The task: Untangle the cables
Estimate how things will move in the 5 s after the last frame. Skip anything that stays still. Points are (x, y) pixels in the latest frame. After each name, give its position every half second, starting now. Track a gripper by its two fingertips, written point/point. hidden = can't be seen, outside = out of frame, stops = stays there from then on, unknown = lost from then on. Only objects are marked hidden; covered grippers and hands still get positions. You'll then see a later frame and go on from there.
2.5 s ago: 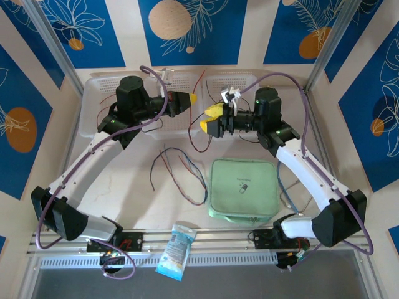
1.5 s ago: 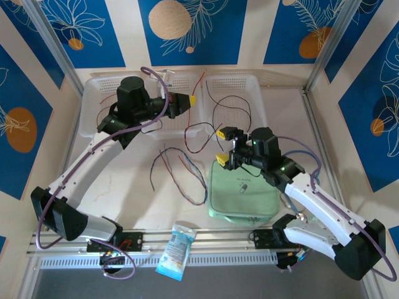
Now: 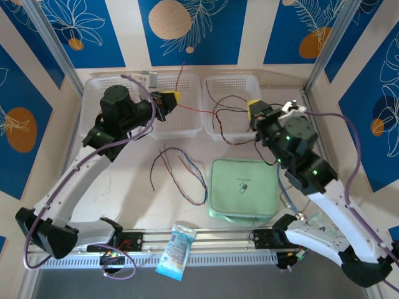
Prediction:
red cable: (207, 111) (157, 106) (94, 149) (86, 139) (94, 145) (106, 157) (106, 158) (105, 157) (105, 150) (105, 127) (106, 126)
black cable: (240, 121) (265, 115) (288, 140) (284, 122) (273, 63) (252, 51) (236, 105) (232, 116) stops
robot's left gripper: (177, 93)/(178, 93) (113, 95)/(113, 95) (61, 117)/(61, 117) (65, 117)/(65, 116) (72, 123)/(72, 123) (85, 130)/(85, 130) (84, 131)/(84, 131) (82, 130)/(82, 130) (83, 119)/(83, 119) (84, 99)/(84, 99) (85, 99)/(85, 99)
robot's right gripper: (250, 102)/(250, 102) (285, 106)/(285, 106) (306, 118)/(306, 119) (302, 104)/(302, 104) (288, 23)/(288, 23) (262, 23)/(263, 23) (236, 104)/(236, 104) (237, 121)/(237, 122) (228, 109)/(248, 115) (241, 88)/(260, 97) (229, 107)/(247, 114)

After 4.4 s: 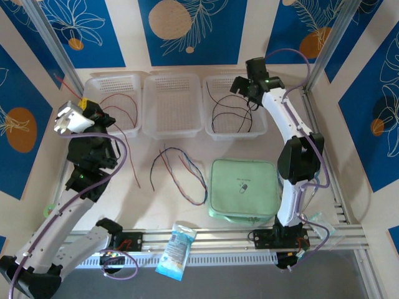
red cable: (105, 128) (106, 126) (107, 124) (116, 100) (118, 59) (101, 67) (106, 88) (115, 104) (116, 108) (117, 110) (117, 112)
robot's left gripper: (84, 100)/(84, 100) (85, 99)/(85, 99) (86, 98)/(86, 98) (97, 68)/(97, 68) (99, 11)/(99, 11) outside (103, 60)/(103, 60) (108, 92)/(108, 92) (119, 116)/(119, 116) (115, 121)/(127, 113) (102, 100)/(121, 92)
robot's right gripper: (238, 89)/(259, 98) (232, 105)/(250, 112) (216, 113)/(235, 116) (226, 97)/(245, 102) (226, 99)/(246, 104) (227, 97)/(248, 101) (227, 97)/(247, 101) (228, 97)/(248, 101) (228, 100)/(248, 103) (223, 100)/(244, 103) (218, 110)/(239, 110)

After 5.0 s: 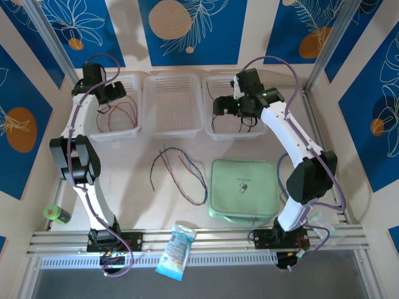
red cable: (185, 178) (185, 178) (185, 178) (185, 178) (185, 178) (185, 178) (185, 177) (185, 173) (181, 165) (177, 149) (184, 149)
light blue cable: (186, 176) (186, 176) (186, 176) (186, 176) (186, 176) (186, 176) (186, 174) (186, 171) (182, 164) (178, 146) (184, 146)
robot's left gripper: (102, 100)/(121, 92) (115, 115)/(135, 110) (134, 156)/(151, 150) (131, 168)/(146, 160) (129, 168)/(143, 159) (129, 168)/(143, 159) (129, 168)/(143, 159) (133, 161)/(146, 152) (137, 156)/(149, 147) (140, 132)/(148, 125) (156, 127)/(164, 122)
robot's right gripper: (218, 110)/(239, 110) (193, 149)/(207, 145) (180, 169)/(187, 167) (172, 167)/(178, 166) (170, 167)/(175, 165) (170, 166)/(173, 165) (172, 165)/(173, 165) (175, 161)/(175, 161) (175, 146)/(175, 146) (177, 121)/(177, 121) (179, 127)/(179, 127)

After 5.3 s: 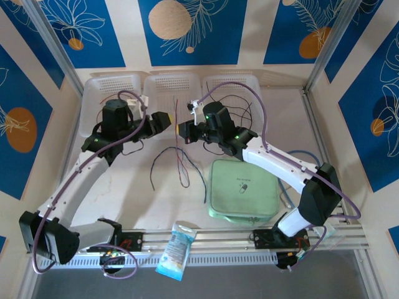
red cable: (181, 150) (183, 150) (182, 150) (184, 149) (184, 149) (185, 148) (184, 142) (179, 120) (178, 97) (179, 91) (177, 91)
light blue cable: (181, 148) (183, 148) (182, 148) (183, 147) (184, 147) (185, 144) (190, 138) (198, 118) (206, 92) (231, 82) (258, 80)
robot's left gripper: (165, 124)/(172, 119) (171, 121)/(179, 117) (172, 119)/(176, 116) (174, 117)/(179, 114) (173, 118)/(175, 117) (177, 122)/(180, 120) (171, 118)/(171, 118) (155, 102)/(155, 102) (141, 80)/(141, 80) (126, 71)/(127, 71) (120, 82)/(120, 82)
robot's right gripper: (179, 127)/(179, 127) (178, 128)/(178, 128) (180, 126)/(180, 126) (180, 127)/(180, 127) (180, 127)/(180, 127) (181, 124)/(181, 124) (188, 123)/(188, 123) (203, 107)/(203, 107) (216, 79)/(216, 79) (248, 68)/(249, 68) (281, 76)/(281, 76)

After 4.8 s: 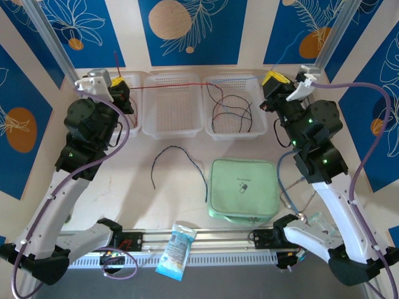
red cable: (179, 89) (163, 99) (136, 114) (108, 129) (110, 140) (127, 147) (135, 153) (139, 158) (143, 163) (145, 162) (142, 154)
light blue cable: (249, 79) (275, 87) (299, 99) (322, 111) (307, 103) (272, 84) (237, 86) (201, 99) (167, 111) (171, 112) (170, 117)
robot's left gripper: (121, 78)/(121, 78) (104, 84)/(104, 84) (78, 99)/(78, 99) (57, 109)/(57, 109) (64, 106)/(64, 106) (90, 107)/(90, 107) (103, 127)/(103, 127) (104, 133)/(104, 133) (106, 137)/(106, 137) (108, 137)/(108, 137) (106, 128)/(106, 127)
robot's right gripper: (271, 73)/(271, 73) (296, 80)/(297, 80) (316, 89)/(316, 89) (334, 98)/(334, 98) (335, 97)/(335, 97) (292, 67)/(292, 67) (234, 26)/(234, 26) (186, 30)/(186, 30) (177, 96)/(177, 96) (179, 114)/(186, 113) (176, 91)/(190, 87)

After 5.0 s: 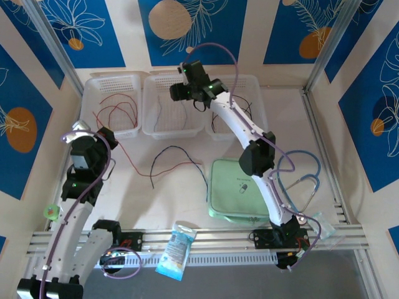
red cable: (143, 156) (125, 122) (107, 88) (99, 68) (101, 70) (106, 81) (115, 106) (115, 106) (118, 110) (117, 113) (118, 114)
robot's left gripper: (106, 129)/(106, 129) (97, 92)/(97, 92) (81, 47)/(81, 47) (69, 9)/(69, 9) outside (87, 39)/(87, 39) (99, 83)/(99, 83) (90, 87)/(90, 86) (97, 93)/(97, 93) (88, 102)/(89, 102) (103, 102)/(103, 102)
robot's right gripper: (175, 92)/(190, 89) (189, 87)/(206, 84) (208, 88)/(225, 87) (218, 92)/(235, 92) (224, 90)/(242, 90) (224, 92)/(241, 92) (225, 97)/(242, 97) (225, 99)/(242, 100) (221, 100)/(237, 101) stops

